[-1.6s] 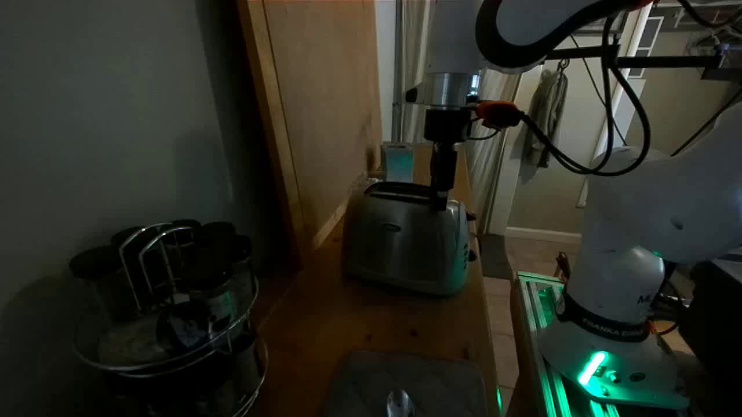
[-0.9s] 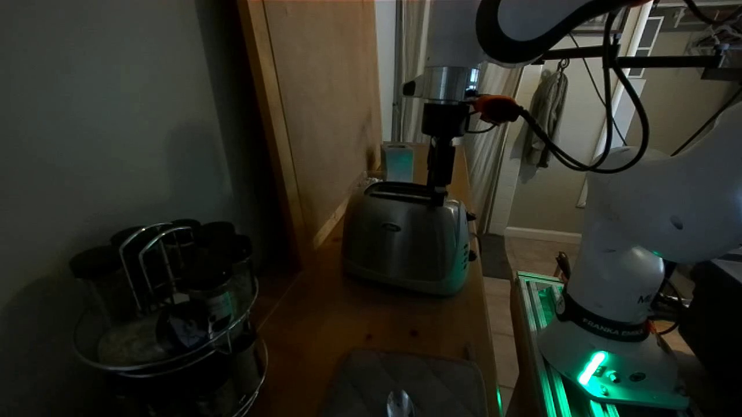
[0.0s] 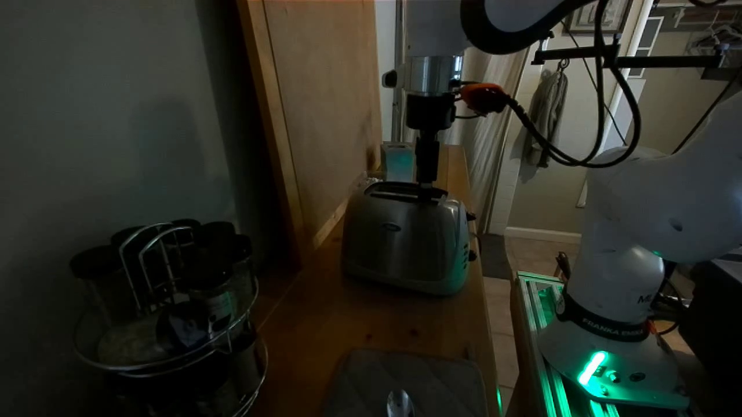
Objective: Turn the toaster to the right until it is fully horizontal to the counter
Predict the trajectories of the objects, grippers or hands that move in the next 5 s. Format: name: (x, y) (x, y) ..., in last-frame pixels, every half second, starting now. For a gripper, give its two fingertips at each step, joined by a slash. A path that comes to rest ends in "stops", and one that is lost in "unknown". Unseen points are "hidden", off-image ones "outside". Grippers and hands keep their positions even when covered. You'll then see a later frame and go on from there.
gripper: (422, 181)/(423, 199) (416, 188)/(415, 206) (415, 165)/(412, 183) (418, 160)/(415, 177) (412, 166)/(410, 183) (402, 176)/(400, 193) (403, 179)/(401, 195) (403, 180)/(401, 196) (402, 188)/(403, 196) stops

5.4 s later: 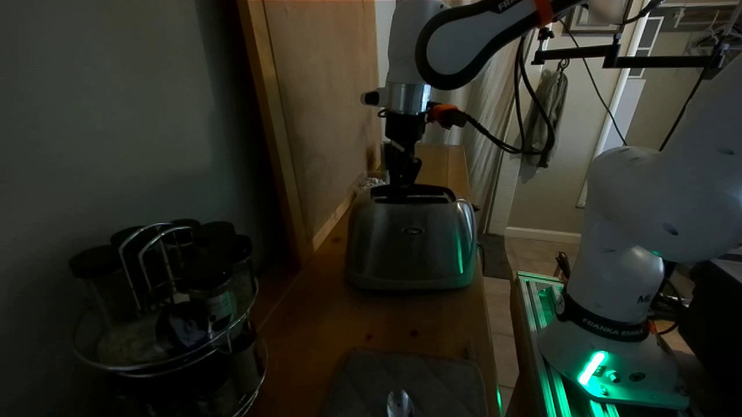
gripper: (394, 191)/(400, 197) (387, 193)/(395, 198) (386, 193)/(395, 197) (383, 183)/(401, 194) (392, 170)/(411, 183) (400, 176)/(418, 189) (405, 187)/(418, 196) (405, 190)/(412, 195) (405, 190)/(412, 194) (398, 191)/(406, 195) (391, 194)/(402, 197)

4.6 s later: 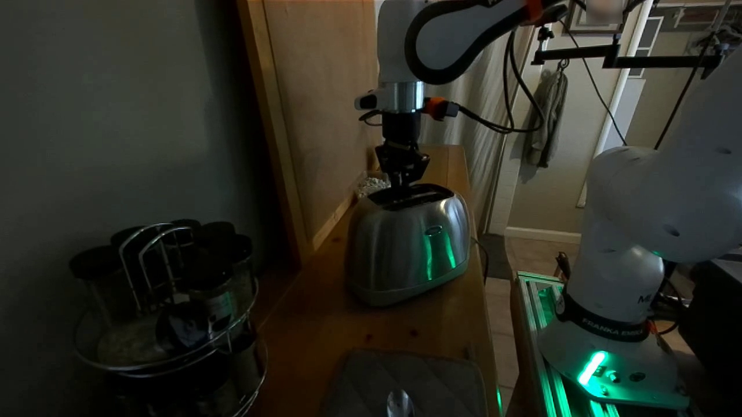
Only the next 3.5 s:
silver toaster: (407, 243) (412, 246) (418, 249) (422, 251) stops
gripper: (396, 191)/(405, 195) (391, 195)/(402, 198) (392, 199)/(405, 199) (391, 200)/(405, 199) (386, 191)/(412, 189) (383, 159)/(425, 155) (382, 140)/(420, 142) (393, 129)/(419, 136)

